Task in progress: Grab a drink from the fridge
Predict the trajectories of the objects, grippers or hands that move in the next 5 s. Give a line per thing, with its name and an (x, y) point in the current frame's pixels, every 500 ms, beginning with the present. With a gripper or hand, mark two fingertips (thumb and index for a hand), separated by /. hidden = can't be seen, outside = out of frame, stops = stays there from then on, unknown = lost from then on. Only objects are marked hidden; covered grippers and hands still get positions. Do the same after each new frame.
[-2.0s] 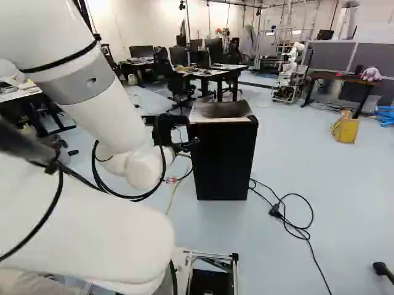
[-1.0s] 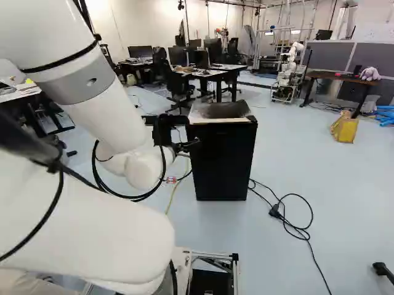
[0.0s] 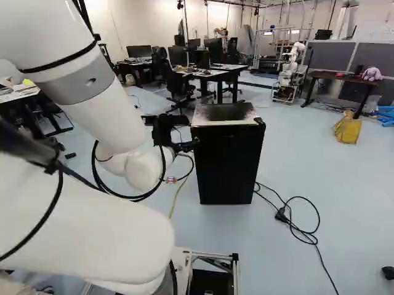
black gripper with orange fingertips: (199, 140)/(172, 129) (197, 140)/(170, 129) (195, 140)/(167, 128) (191, 139)/(164, 128) (190, 138)/(164, 129) (190, 137)/(166, 130) (193, 139)/(171, 131) (196, 141)/(177, 133) (198, 144)/(183, 134) (196, 141)/(181, 131) (197, 140)/(182, 130)

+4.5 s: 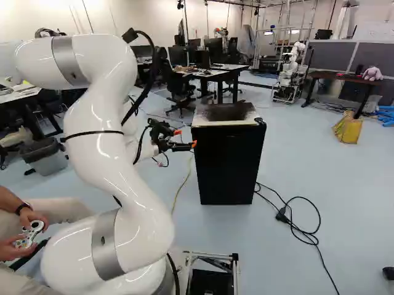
black gripper with orange fingertips: (196, 141)/(181, 131) (197, 140)/(182, 130) (198, 139)/(183, 129) (199, 139)/(185, 129) (201, 138)/(186, 128) (202, 138)/(188, 128) (203, 139)/(189, 128) stops

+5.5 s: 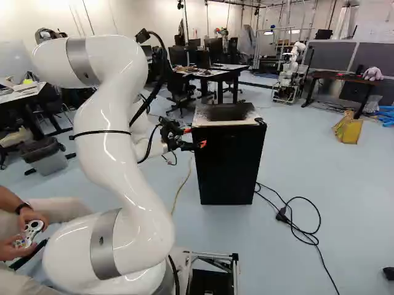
black gripper with orange fingertips: (206, 141)/(192, 130) (207, 142)/(193, 131) (208, 143)/(193, 133) (207, 145)/(192, 135) (204, 146)/(189, 136) (201, 145)/(186, 136) (200, 144)/(185, 134) (199, 142)/(184, 133) (199, 141)/(184, 131) stops

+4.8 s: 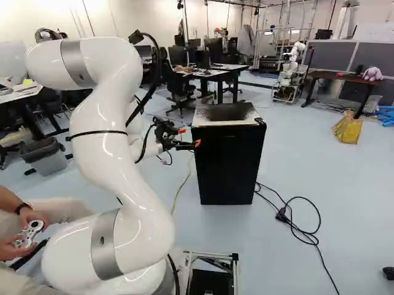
black mini fridge door: (228, 165) (228, 165) (228, 165) (228, 165) (228, 167) (229, 169) (229, 171) (230, 174) (232, 177) (235, 180) (237, 183)
black gripper with orange fingertips: (201, 140)/(186, 130) (202, 140)/(187, 130) (204, 140)/(189, 130) (206, 141)/(192, 130) (207, 144)/(192, 133) (207, 147)/(193, 136) (207, 152)/(192, 141) (210, 156)/(194, 146) (216, 162)/(199, 150) (221, 168)/(202, 156) (220, 172)/(201, 161)

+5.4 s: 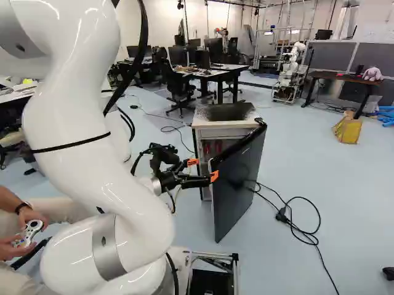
black mini fridge door: (238, 184) (238, 184) (238, 184) (242, 187) (248, 190) (257, 191) (267, 191) (275, 192) (278, 191) (281, 191) (282, 191)
black gripper with orange fingertips: (218, 172)/(199, 161) (223, 170)/(204, 158) (231, 171)/(215, 156) (243, 176)/(230, 156) (255, 182)/(246, 159) (268, 187)/(262, 160) (281, 189)/(278, 161) (290, 189)/(287, 160) (292, 184)/(285, 157) (294, 180)/(283, 154) (289, 172)/(271, 149)

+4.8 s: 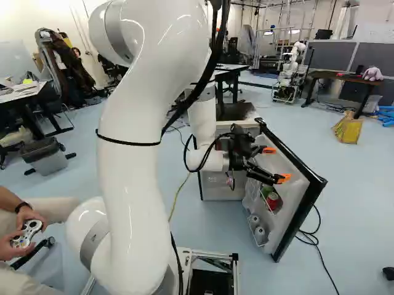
black gripper with orange fingertips: (291, 175)/(276, 151) (285, 168)/(265, 147) (276, 160)/(252, 141) (264, 151)/(239, 138) (255, 150)/(229, 140) (250, 150)/(223, 143) (245, 155)/(219, 148) (241, 159)/(215, 153) (239, 162)/(214, 156) (238, 165)/(213, 159) (238, 168)/(214, 162)
human hand on the left: (23, 232)/(34, 244) (23, 232)/(34, 243) (22, 232)/(34, 243) (24, 231)/(34, 243) (23, 231)/(34, 242) (21, 233)/(35, 242) (21, 233)/(35, 243) (24, 233)/(36, 243) (29, 232)/(40, 241) (35, 230)/(48, 238) (37, 229)/(50, 237)
human hand on the right: (19, 228)/(43, 229) (18, 228)/(43, 229) (20, 227)/(43, 229) (24, 227)/(42, 228) (24, 227)/(42, 228) (25, 226)/(43, 228) (27, 226)/(43, 228) (27, 227)/(44, 229) (32, 224)/(48, 226) (41, 222)/(55, 223) (44, 221)/(57, 222)

